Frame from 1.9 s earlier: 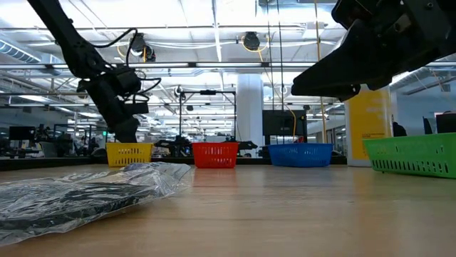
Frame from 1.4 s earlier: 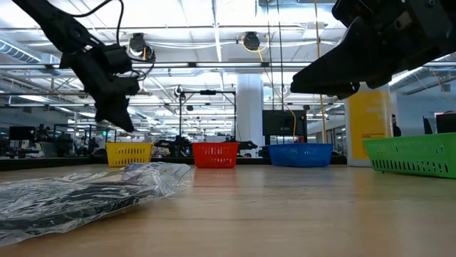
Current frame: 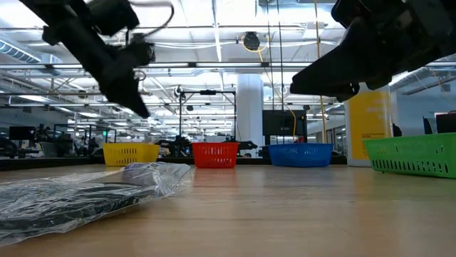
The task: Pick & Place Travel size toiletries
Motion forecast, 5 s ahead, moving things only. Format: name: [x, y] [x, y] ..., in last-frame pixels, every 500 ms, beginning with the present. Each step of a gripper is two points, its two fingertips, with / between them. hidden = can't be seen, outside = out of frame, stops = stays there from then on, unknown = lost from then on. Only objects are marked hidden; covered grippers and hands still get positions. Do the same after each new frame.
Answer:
small grey plastic-wrapped packet: [155, 174] [155, 174] [155, 174] [155, 174] [155, 174] [155, 174] [187, 135] [224, 113] [212, 117] [210, 134] [213, 146]
robot's left gripper: [149, 118]/[149, 118] [162, 84]/[161, 83] [159, 105]/[158, 104] [172, 95]/[171, 93] [167, 140]/[146, 137] [153, 173]/[125, 177] [153, 164]/[147, 164] [218, 119]/[220, 118] [202, 116]/[206, 115] [199, 133]/[204, 132] [207, 142]/[216, 139]
robot's right gripper: [292, 80]/[289, 88] [259, 120]/[254, 126] [188, 95]/[197, 115] [206, 135]/[216, 141] [240, 156]/[241, 159] [257, 181]/[256, 178] [259, 184]/[258, 181] [259, 184]/[258, 180] [256, 181]/[257, 179] [254, 175]/[255, 176] [252, 172]/[253, 174]

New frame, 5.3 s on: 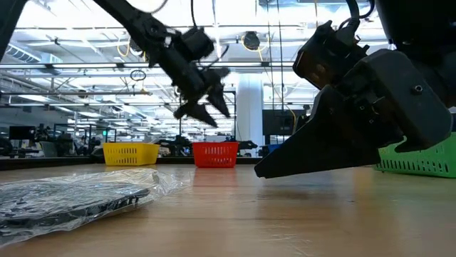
black item in clear plastic bag: [73, 202] [73, 202] [73, 202] [73, 202] [73, 202] [73, 202] [73, 202] [65, 204] [92, 162] [128, 110] [136, 112]
robot's left gripper: [218, 127]/[229, 118] [256, 66]/[260, 51] outside outside outside [53, 65]/outside [135, 153]/[122, 141] [145, 188]/[131, 185] [114, 113]/[114, 113] [149, 81]/[149, 81] [161, 101]/[161, 101]
robot's right gripper: [252, 171]/[253, 173] [264, 157]/[261, 162] [269, 130]/[261, 142] [268, 129]/[260, 139] [265, 115]/[257, 129] [315, 92]/[285, 117] [337, 59]/[310, 86] [334, 59]/[308, 87] [333, 59]/[308, 87] [332, 57]/[307, 85] [332, 95]/[311, 112]

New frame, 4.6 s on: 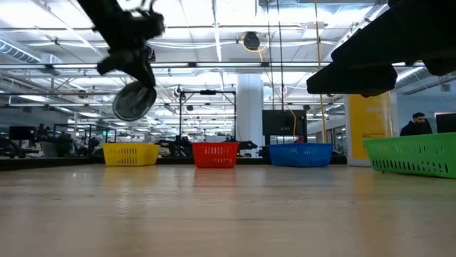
black item in clear plastic bag: [135, 99] [136, 115] [136, 131] [136, 141] [135, 149] [131, 152] [126, 154] stops
robot's left gripper: [155, 86]/[155, 86] [159, 102]/[159, 102] [151, 124]/[151, 124] [144, 127]/[144, 134] [150, 122]/[150, 122] [137, 149]/[137, 149] [155, 103]/[155, 103] [185, 66]/[185, 66] [186, 64]/[186, 64] stops
robot's right gripper: [331, 57]/[307, 86] [327, 113]/[311, 126] [308, 91]/[297, 109] [308, 89]/[296, 107] [309, 91]/[297, 109] [309, 91]/[297, 109] [310, 87]/[299, 104] [369, 57]/[367, 59] [378, 54]/[378, 54] [396, 45]/[396, 45] [407, 53]/[407, 53]

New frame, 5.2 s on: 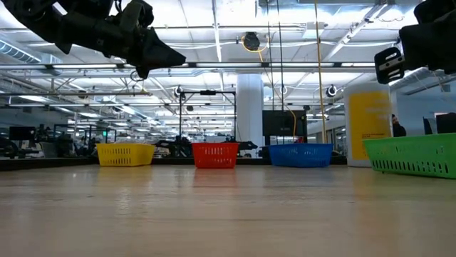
robot's left gripper: [186, 60]/[186, 60] [186, 61]/[186, 59] [145, 36]/[144, 34] [105, 46]/[103, 45] [104, 62]/[102, 61] stops
robot's right gripper: [407, 52]/[407, 53] [407, 52]/[407, 52] [407, 52]/[407, 52] [407, 52]/[407, 52] [407, 52]/[407, 52] [407, 52]/[406, 52] [407, 52]/[406, 52] [384, 58]/[383, 59] [366, 76]/[365, 77] stops

